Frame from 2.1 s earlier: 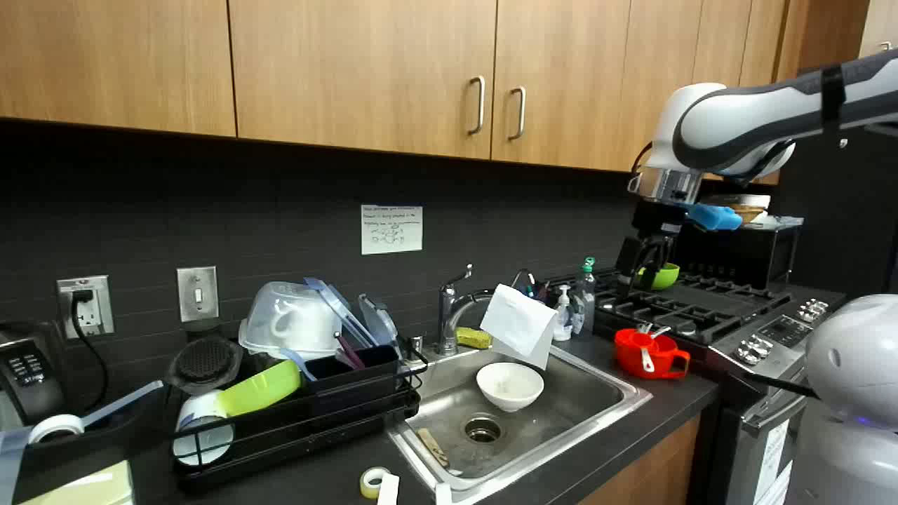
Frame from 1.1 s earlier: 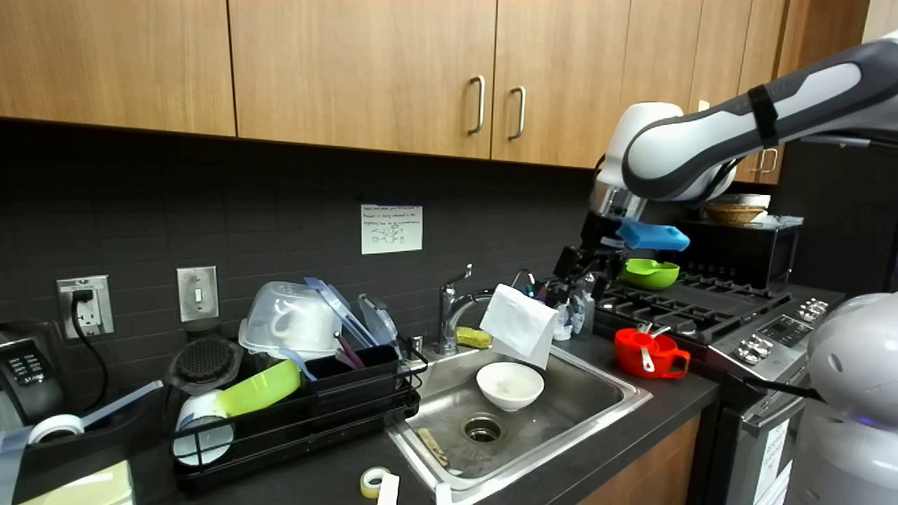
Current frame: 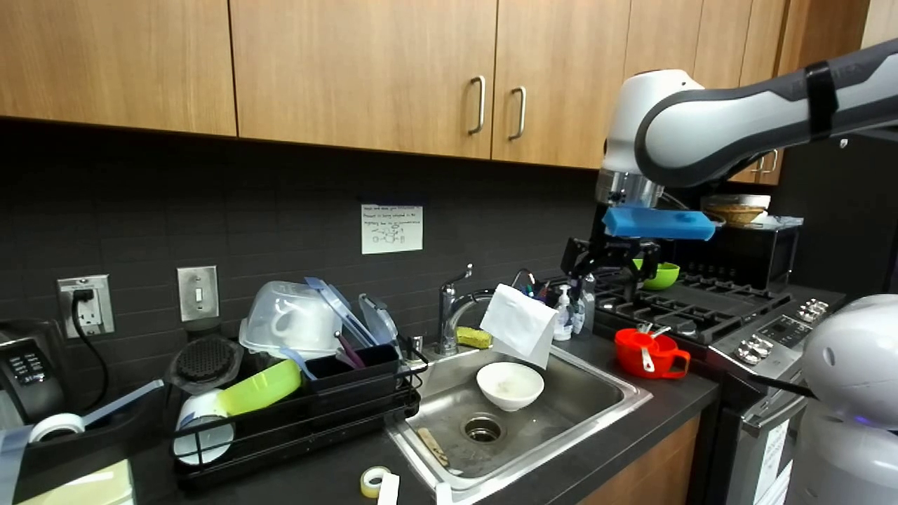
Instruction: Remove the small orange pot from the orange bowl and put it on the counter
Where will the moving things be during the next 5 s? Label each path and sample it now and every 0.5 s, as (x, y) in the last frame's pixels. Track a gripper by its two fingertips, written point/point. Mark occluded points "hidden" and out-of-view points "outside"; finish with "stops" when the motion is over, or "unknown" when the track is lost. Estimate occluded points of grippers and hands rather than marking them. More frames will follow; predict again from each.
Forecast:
gripper: (625, 299)/(576, 298) (632, 300)/(582, 293) (630, 299)/(581, 289) (638, 298)/(590, 288) (655, 299)/(608, 288) (650, 308)/(605, 297) (664, 305)/(620, 292) (684, 304)/(639, 293) (701, 310)/(656, 302) (683, 322)/(641, 316) (679, 337)/(636, 331)

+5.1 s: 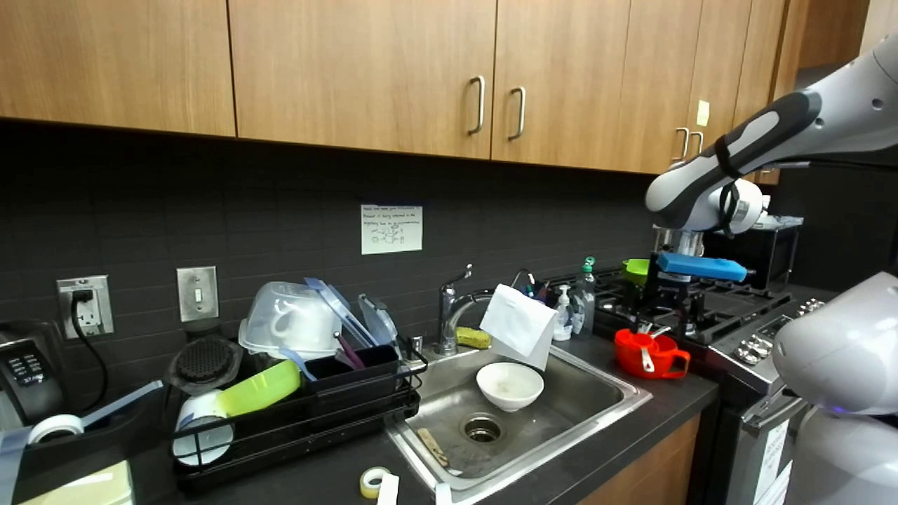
gripper: (678, 339)/(636, 333) (678, 347)/(637, 340) (679, 352)/(638, 345) (681, 366)/(641, 360) (672, 362)/(634, 356) (665, 352)/(629, 347) (663, 353)/(627, 348) (664, 354)/(627, 349) (669, 366)/(631, 360) (672, 372)/(634, 366) (664, 364)/(630, 359)

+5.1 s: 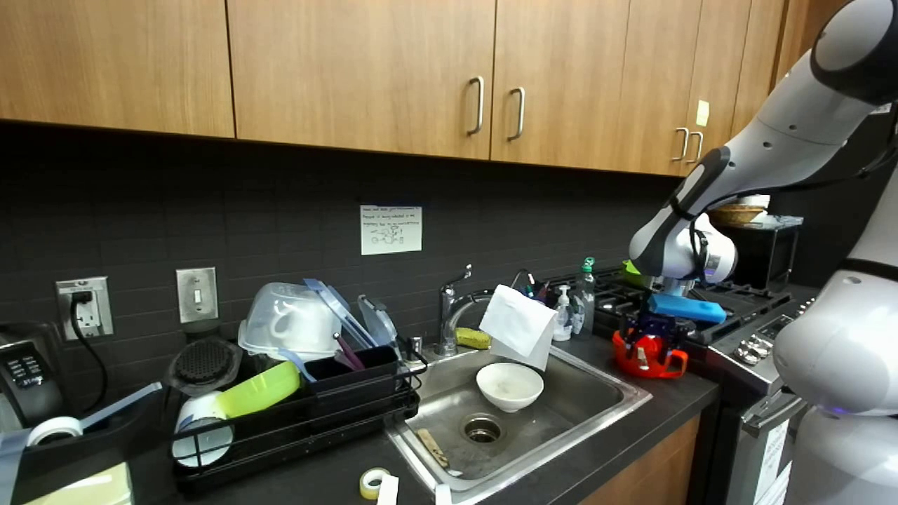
small orange pot: (641, 346) (638, 345) (640, 342) (639, 335) (633, 315) (624, 298) (616, 292) (601, 294) (594, 297) (602, 294) (613, 292)
gripper: (660, 362)/(630, 358) (642, 355)/(633, 353) (638, 352)/(638, 352) (639, 343)/(638, 343) (632, 321)/(632, 321) (622, 310)/(622, 310) (615, 304)/(614, 304) (603, 304)/(603, 304) (592, 310)/(592, 310) (604, 304)/(604, 304) (614, 299)/(613, 299)

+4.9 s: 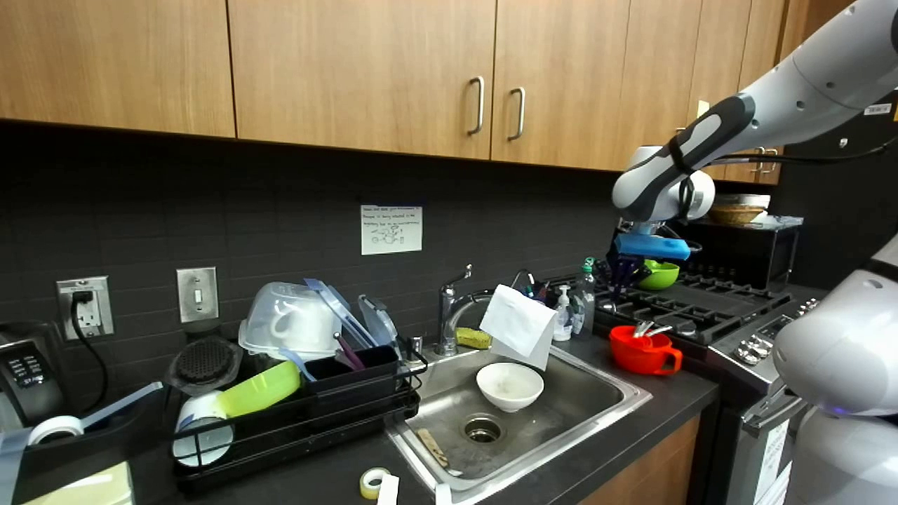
small orange pot: (613, 290) (609, 302) (605, 309) (600, 315) (591, 327) (574, 348) stops
gripper: (614, 299)/(613, 299) (609, 309)/(609, 309) (599, 315)/(598, 315) (597, 318)/(597, 318) (601, 325)/(596, 324) (612, 325)/(589, 322) (620, 319)/(586, 315) (621, 318)/(585, 314) (627, 325)/(588, 323) (615, 305)/(577, 304) (609, 297)/(571, 296)

